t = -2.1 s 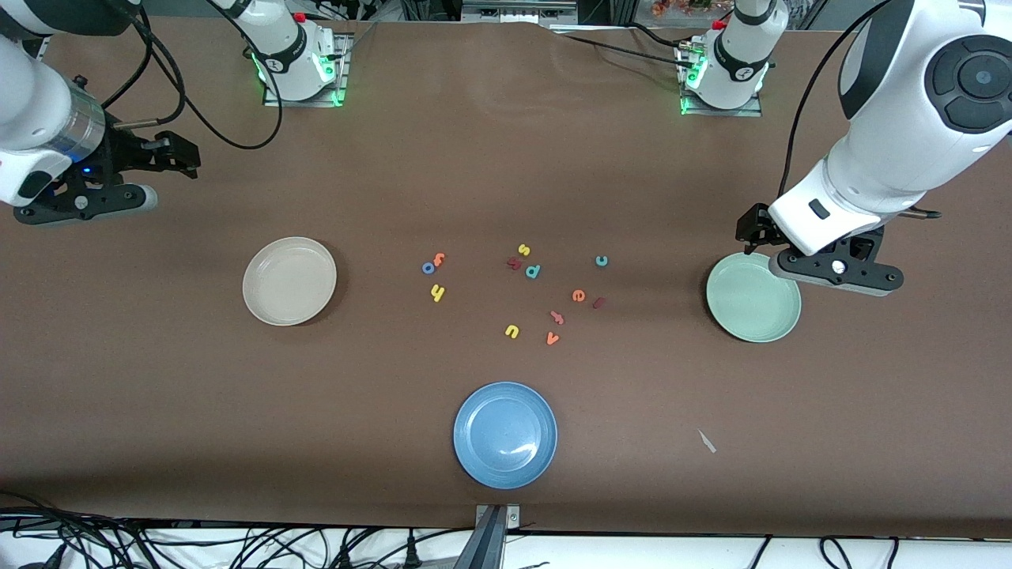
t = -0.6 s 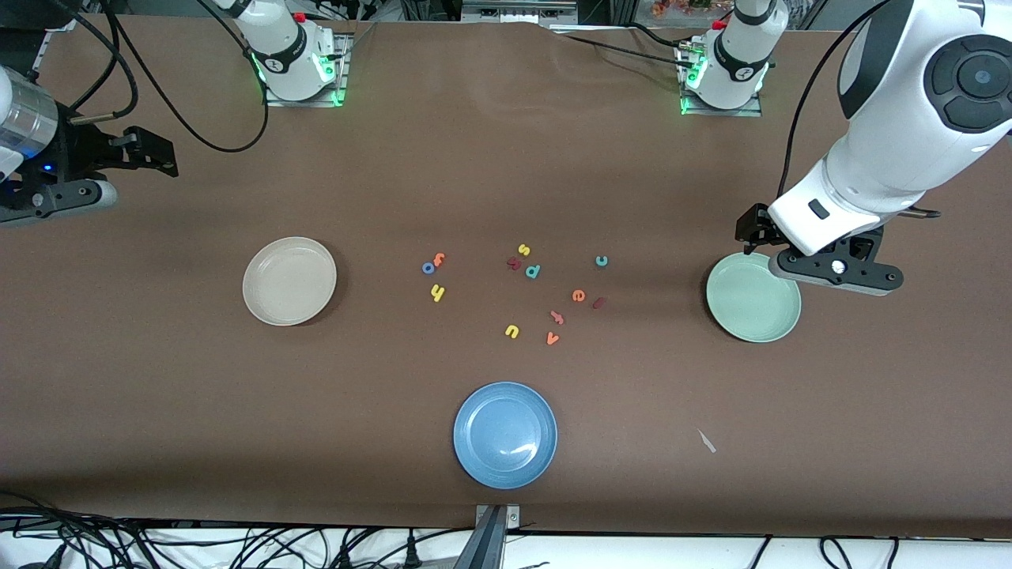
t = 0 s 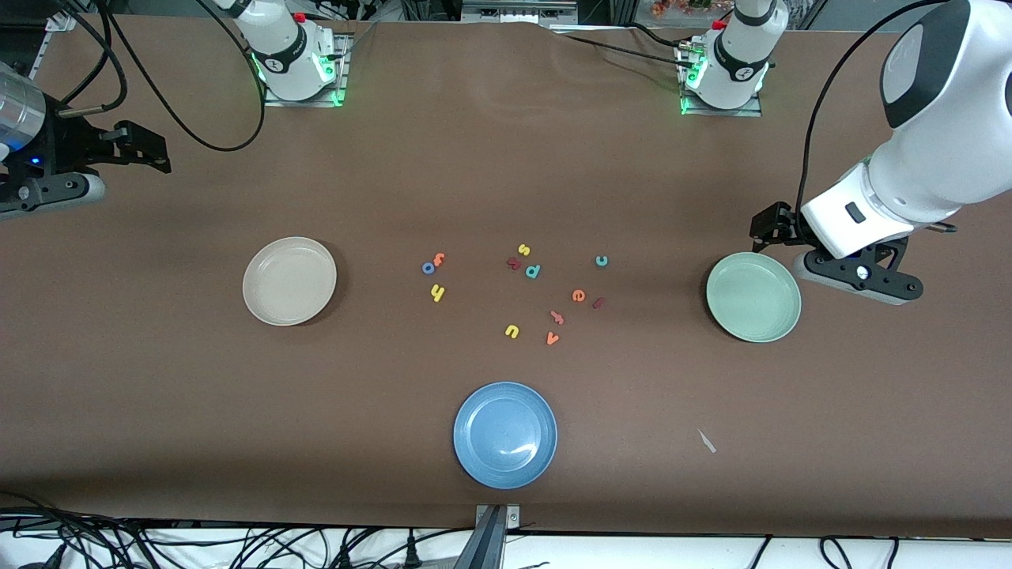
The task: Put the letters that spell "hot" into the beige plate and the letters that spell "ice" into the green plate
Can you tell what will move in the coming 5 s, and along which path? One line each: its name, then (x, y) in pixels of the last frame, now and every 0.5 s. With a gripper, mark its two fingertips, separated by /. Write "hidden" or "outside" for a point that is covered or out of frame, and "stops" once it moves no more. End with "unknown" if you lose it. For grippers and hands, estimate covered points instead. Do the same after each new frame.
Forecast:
robot's left gripper: (756, 247)/(817, 264) (787, 256)/(847, 270) (785, 260)/(845, 274) (784, 259)/(842, 274) (783, 259)/(842, 274) (782, 260)/(840, 275) (782, 260)/(840, 275) (781, 261)/(840, 275) (781, 261)/(839, 275) (777, 261)/(835, 275) (700, 270)/(755, 275)

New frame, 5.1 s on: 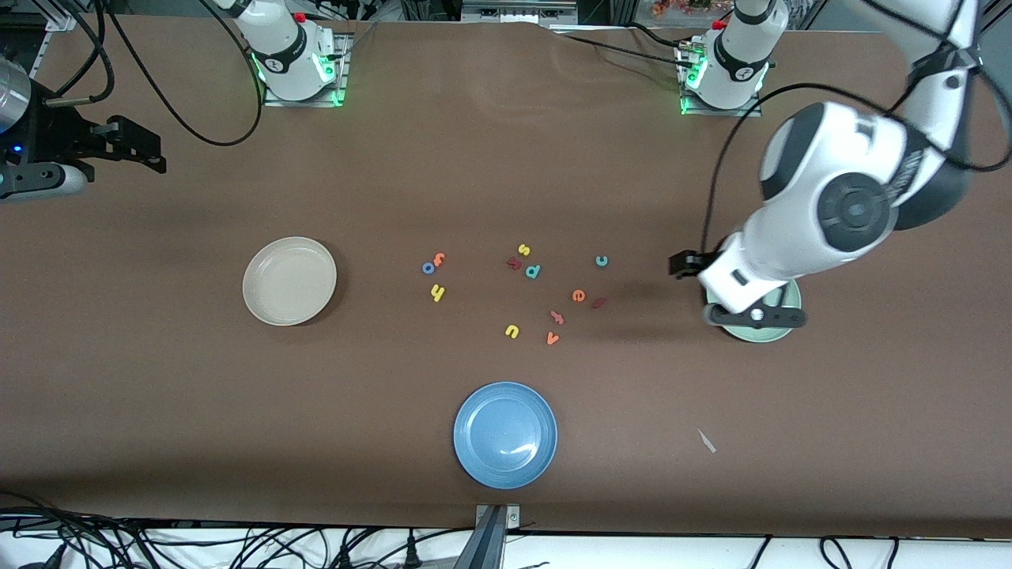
robot's left gripper: (677, 273)/(731, 276) (602, 274)/(647, 269) (580, 266)/(618, 260) (588, 258)/(618, 254) (587, 259)/(608, 256) (589, 261)/(601, 259) (595, 260)/(606, 259) (697, 265)/(709, 266) (746, 294)/(757, 296) (735, 302)/(766, 306) (669, 301)/(714, 298)
robot's right gripper: (96, 175)/(162, 167) (105, 185)/(169, 177) (112, 195)/(174, 188) (117, 198)/(180, 192) (195, 245)/(252, 245) (295, 269)/(343, 276) (367, 272)/(407, 289) (392, 277)/(429, 294) (400, 266)/(434, 284) (405, 256)/(438, 274) (410, 256)/(438, 272)

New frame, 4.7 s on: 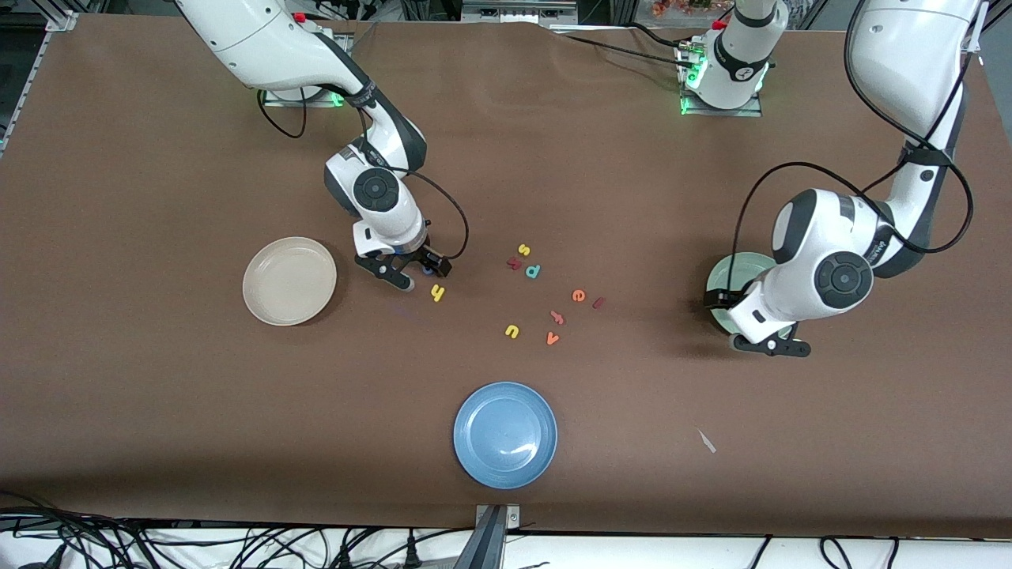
blue letter o: (427, 267) (427, 267) (423, 267) (419, 266) (412, 267) (391, 280) (391, 280) (391, 280) (391, 280) (391, 280) hidden
dark red letter i: (598, 302) (598, 302) hidden hidden hidden hidden hidden hidden hidden hidden (769, 300)
robot's left gripper: (711, 304)/(755, 309) (633, 297)/(677, 288) (580, 312)/(616, 299) (584, 311)/(609, 302) (586, 308)/(604, 302) (592, 307)/(596, 305) (615, 310)/(618, 309) (680, 298)/(684, 297) (773, 303)/(777, 303) (762, 301)/(782, 304) (664, 298)/(709, 293)
robot's right gripper: (407, 255)/(439, 273) (412, 257)/(437, 270) (415, 258)/(432, 267) (415, 259)/(428, 266) (409, 261)/(421, 267) (359, 269)/(373, 274) (335, 267)/(358, 275) (385, 262)/(408, 271) (383, 268)/(405, 276) stops

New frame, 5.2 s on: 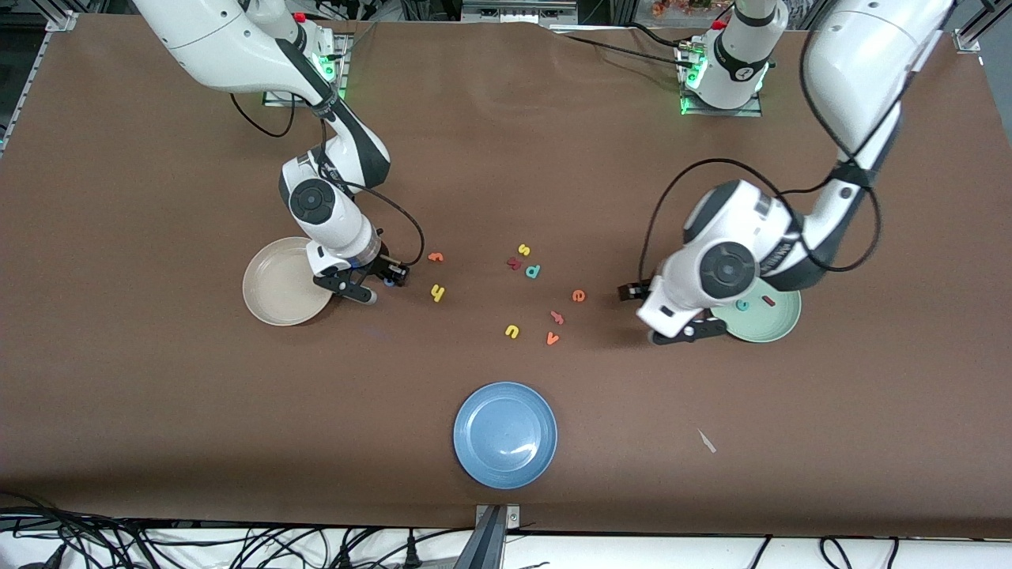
blue letter o: hidden hidden (340, 280) hidden hidden (286, 296) stops
yellow letter h: (436, 292) (436, 292) (436, 292) (436, 292) (436, 292) (436, 292) (436, 292) hidden hidden hidden (358, 302)
orange letter e: (579, 296) hidden hidden hidden hidden hidden hidden hidden hidden (742, 280) (742, 280)
robot's left gripper: (629, 293)/(674, 286) (565, 292)/(605, 286) (563, 291)/(590, 288) (567, 297)/(591, 294) (573, 297)/(584, 296) (605, 298)/(616, 297) (707, 293)/(720, 294) (755, 279)/(766, 281) (743, 280)/(774, 286) (762, 277)/(813, 287) (783, 278)/(840, 288)
robot's right gripper: (383, 277)/(400, 283) (386, 279)/(396, 283) (338, 273)/(350, 276) (269, 280)/(287, 282) (336, 268)/(371, 277) (393, 281)/(423, 298) (419, 284)/(445, 306) (421, 284)/(445, 305) (429, 290)/(444, 302) (431, 294)/(439, 301) (337, 299)/(348, 303)

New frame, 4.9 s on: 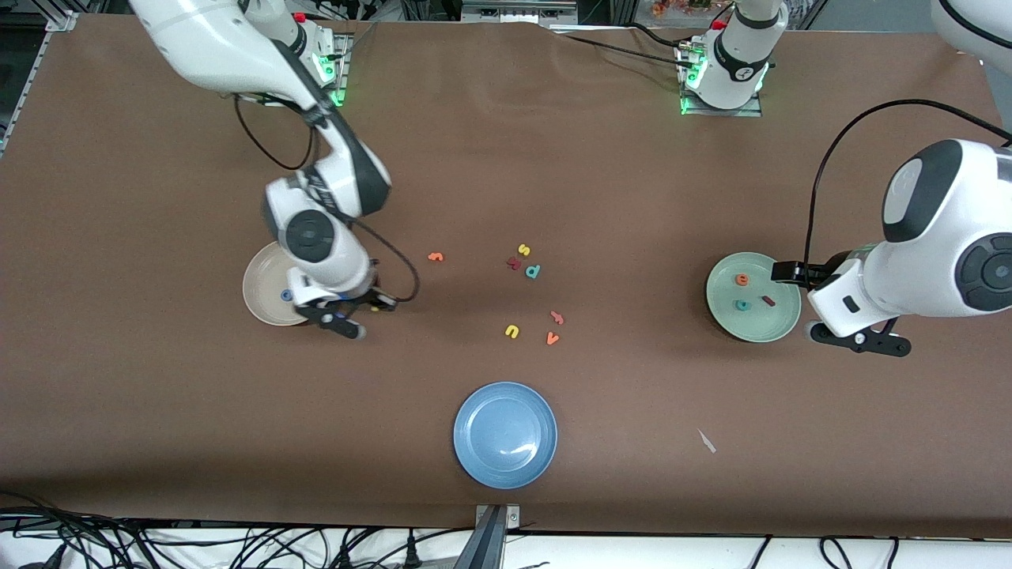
yellow letter h: (375, 305) (311, 292) (294, 289) stops
robot's left gripper: (780, 276)/(835, 286) (795, 282)/(854, 293) stops
robot's right gripper: (371, 301)/(381, 306) (278, 279)/(293, 282) (297, 264)/(334, 278) (394, 242)/(425, 261) (413, 241)/(441, 261) (420, 245)/(445, 263) (426, 250)/(444, 263) (431, 254)/(441, 261) (404, 256)/(415, 263) (306, 260)/(319, 266) (278, 253)/(310, 264)

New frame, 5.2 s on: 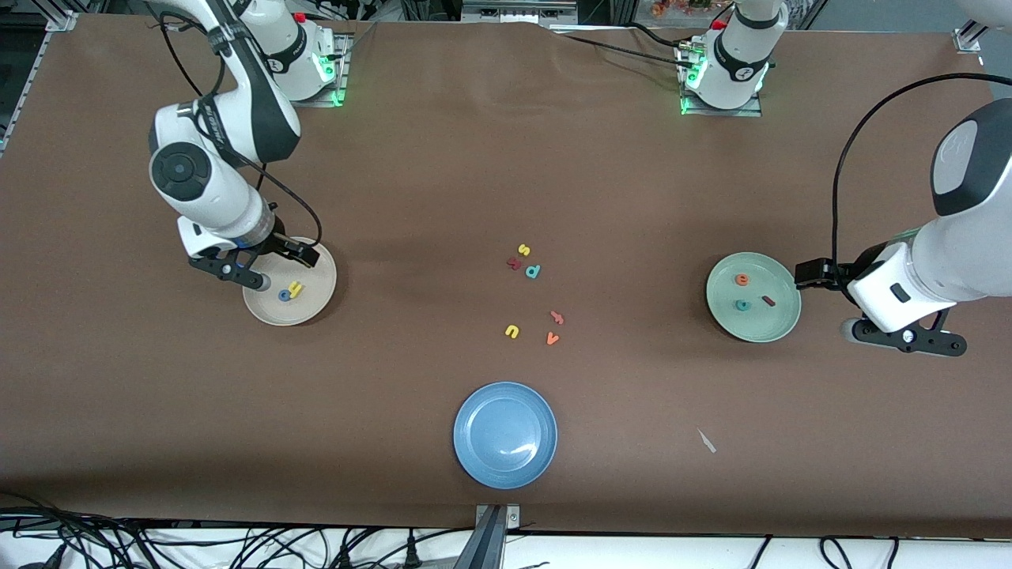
robot's right gripper: (267, 248)/(308, 263) (216, 223)/(268, 239) (139, 196)/(199, 201) (122, 185)/(183, 186) (112, 180)/(176, 180) (112, 187)/(175, 185) stops

